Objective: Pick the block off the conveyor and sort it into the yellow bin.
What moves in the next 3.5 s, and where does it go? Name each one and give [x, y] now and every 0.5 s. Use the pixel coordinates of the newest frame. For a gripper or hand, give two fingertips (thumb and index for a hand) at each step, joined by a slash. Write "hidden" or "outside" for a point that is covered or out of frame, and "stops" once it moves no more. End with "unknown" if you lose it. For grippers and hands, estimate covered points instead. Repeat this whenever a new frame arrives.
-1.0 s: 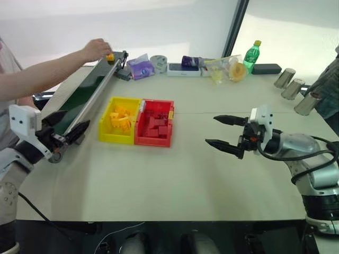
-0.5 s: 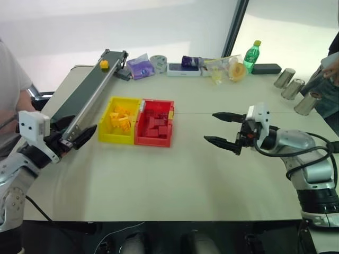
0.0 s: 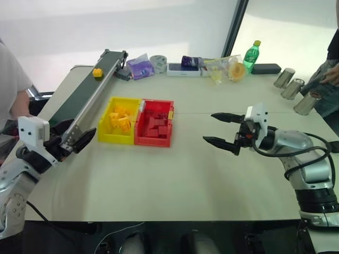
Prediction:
yellow toy block: [97, 72] [91, 83] [81, 94] [68, 109] [54, 126] [40, 143] [65, 117] [91, 101]
left gripper: [74, 119]/[96, 128] [28, 147]/[56, 148] [4, 159]/[42, 151] [8, 155]/[44, 147] [20, 148]/[49, 144] [32, 141]/[55, 141] [57, 116]/[75, 115] [83, 101]/[99, 99]
right gripper: [211, 115]/[202, 137] [206, 115]/[199, 138] stops
hand on the right: [324, 75]/[320, 83] [326, 73]/[329, 77] [325, 60]/[332, 60] [326, 56]/[333, 57] [325, 60]/[331, 62] [324, 63]/[329, 68] stops

